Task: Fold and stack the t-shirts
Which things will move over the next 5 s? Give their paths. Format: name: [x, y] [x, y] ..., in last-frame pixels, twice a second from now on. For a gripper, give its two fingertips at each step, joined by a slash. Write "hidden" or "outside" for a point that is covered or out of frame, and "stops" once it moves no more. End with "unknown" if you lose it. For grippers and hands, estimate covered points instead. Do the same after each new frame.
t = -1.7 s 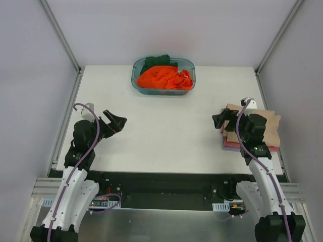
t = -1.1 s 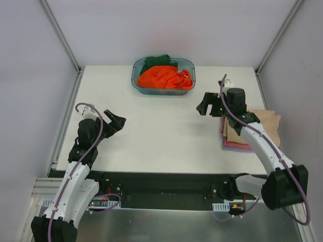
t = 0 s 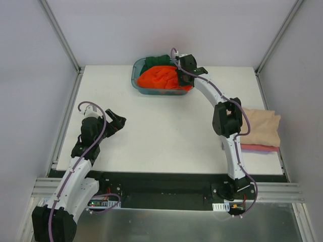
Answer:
orange t-shirt: [165, 78] [161, 79] [157, 93] [161, 125] [171, 146] [172, 146] [172, 146] [172, 145] [165, 133] [161, 128] [161, 136]
robot's left gripper: [112, 126]/[124, 118] [112, 125]/[125, 118] [113, 124]/[125, 117] [113, 128]/[125, 120] [127, 141]/[138, 132] [127, 150]/[138, 144] [131, 154]/[134, 153] [133, 154]/[133, 154] [118, 123]/[118, 123] [62, 103]/[62, 103] [68, 80]/[68, 80]
robot's right gripper: [181, 84]/[181, 84] [166, 67]/[166, 67] [151, 54]/[151, 54] [180, 87]/[180, 87] [220, 124]/[221, 124] [220, 122]/[220, 122] [220, 123]/[220, 123] [219, 123]/[219, 123] [224, 110]/[224, 110] [251, 105]/[251, 105] [248, 96]/[248, 96]

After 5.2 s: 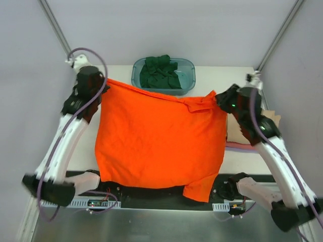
orange t-shirt: [160, 140] [170, 140] [170, 140] [170, 140] [169, 141] [167, 142] stops
robot's left gripper: [98, 82]/[100, 81] [97, 110]/[113, 101] [117, 131]/[131, 123] [118, 139]/[130, 129] [113, 145]/[124, 133] [102, 130]/[115, 117] [110, 99]/[119, 93] [116, 102]/[120, 99] [118, 101]/[122, 98] [120, 99]/[121, 99] [120, 99]/[120, 99]
robot's right gripper: [217, 95]/[221, 97] [199, 103]/[216, 106] [193, 116]/[209, 116] [189, 128]/[204, 128] [189, 122]/[205, 123] [191, 116]/[206, 120] [193, 113]/[207, 120] [191, 114]/[205, 121] [191, 114]/[205, 121] [191, 113]/[205, 120] [193, 107]/[204, 114]

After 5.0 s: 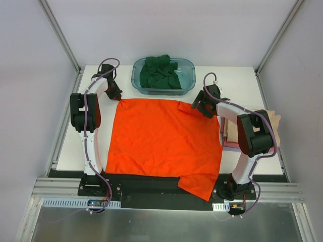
orange t-shirt: [166, 142] [166, 142] [166, 142] [166, 142] [166, 145] [167, 150] [167, 152] [167, 152] [167, 152] [167, 152] [165, 143]
robot's left gripper: [120, 99]/[120, 99] [119, 100]/[120, 100] [119, 100]/[120, 100] [118, 100]/[118, 99] [114, 109]/[115, 108] [111, 119]/[111, 119] [112, 131]/[113, 131] [104, 140]/[113, 132] [119, 125]/[133, 116] [122, 128]/[135, 118] [120, 124]/[132, 113]
robot's right gripper: [193, 107]/[203, 114] [194, 109]/[202, 114] [197, 113]/[198, 114] [198, 110]/[198, 110] [202, 112]/[202, 112] [208, 122]/[208, 122] [211, 134]/[211, 134] [209, 146]/[219, 151] [197, 124]/[211, 130] [192, 124]/[207, 128] [196, 121]/[211, 125]

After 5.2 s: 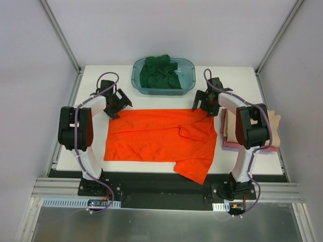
orange t-shirt: [164, 139] [163, 130] [163, 130] [163, 130] [163, 130] [163, 130] [163, 130] [163, 130] [162, 128] [162, 125] [161, 121]
robot's left gripper: [119, 116]/[131, 106] [118, 109]/[131, 100] [104, 142]/[117, 130] [102, 155]/[108, 148] [106, 150]/[107, 149] [107, 148]/[108, 147] [107, 148]/[107, 147] [107, 148]/[107, 147] [107, 145]/[107, 144] [106, 136]/[106, 136] [106, 128]/[106, 128]
robot's right gripper: [193, 111]/[207, 115] [193, 103]/[207, 107] [192, 126]/[208, 126] [195, 142]/[211, 143] [196, 143]/[212, 145] [188, 162]/[203, 159] [192, 170]/[202, 168] [198, 170]/[202, 169] [198, 158]/[198, 158] [199, 135]/[199, 135] [199, 118]/[199, 118]

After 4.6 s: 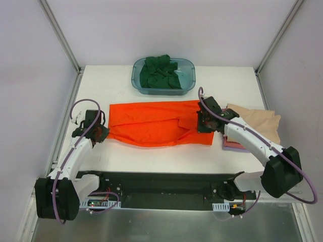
orange t-shirt: [161, 124] [161, 120] [160, 119] [160, 119] [161, 119] [165, 122] [169, 124] [169, 124] [169, 124] [169, 124] [168, 126]
robot's left gripper: [106, 134]/[106, 134] [106, 126]/[106, 125] [106, 123]/[107, 123] [101, 124]/[112, 110] [122, 117]/[135, 107] [127, 136]/[140, 127] [133, 145]/[147, 136] [111, 142]/[123, 131] [117, 144]/[125, 138] [122, 141]/[123, 140] [119, 142]/[119, 142]
robot's right gripper: [199, 131]/[199, 131] [199, 116]/[199, 116] [199, 111]/[200, 111] [193, 107]/[209, 108] [183, 122]/[197, 125] [191, 109]/[204, 115] [197, 102]/[210, 108] [153, 132]/[167, 124] [134, 168]/[143, 156] [136, 167]/[142, 158] [138, 166]/[138, 165]

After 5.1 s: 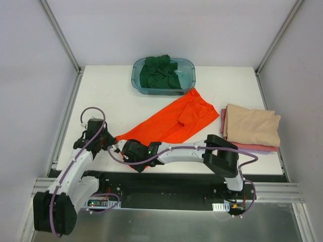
orange t-shirt: [167, 128] [173, 129] [176, 125] [178, 123] [179, 122] [180, 122] stops
robot's left gripper: [115, 141]/[116, 141] [125, 135]/[125, 134] [142, 117]/[142, 117] [154, 112]/[155, 112] [157, 112]/[159, 111] [149, 111]/[163, 105] [122, 124]/[137, 115] [120, 129]/[134, 120] [127, 132]/[140, 123] [137, 131]/[144, 126] [143, 131]/[147, 129]
robot's right gripper: [136, 168]/[136, 168] [147, 155]/[147, 155] [170, 137]/[170, 137] [180, 132]/[180, 132] [182, 133]/[183, 133] [183, 134]/[199, 133] [159, 140]/[172, 134] [172, 123]/[186, 118] [149, 156]/[158, 143] [158, 163]/[167, 150] [158, 160]/[168, 147]

